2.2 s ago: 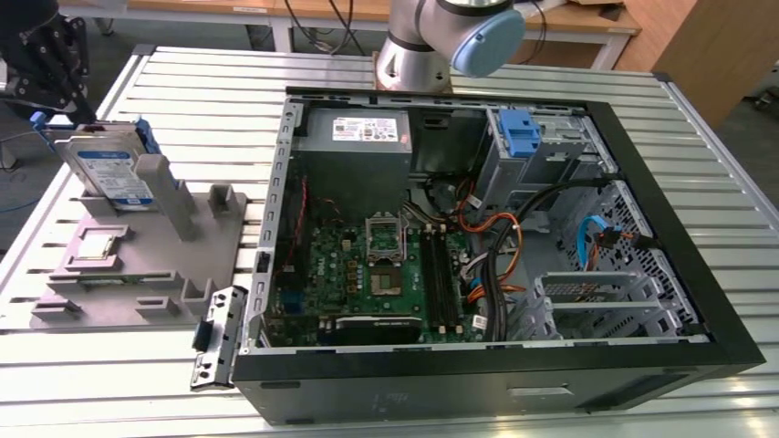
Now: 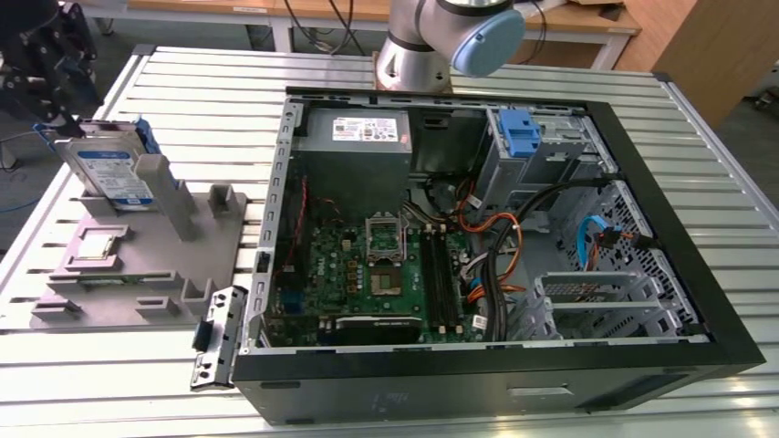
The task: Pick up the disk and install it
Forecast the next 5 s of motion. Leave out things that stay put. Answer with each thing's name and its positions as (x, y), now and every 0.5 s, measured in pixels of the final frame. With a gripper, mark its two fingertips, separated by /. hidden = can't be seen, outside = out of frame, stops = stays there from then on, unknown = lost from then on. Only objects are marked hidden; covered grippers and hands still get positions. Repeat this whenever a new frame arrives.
gripper: (95, 110)/(75, 140) (93, 112)/(77, 142) (94, 116)/(80, 147) (94, 120)/(82, 150) (97, 123)/(86, 153) (101, 126)/(92, 155) (104, 130)/(95, 159) stops

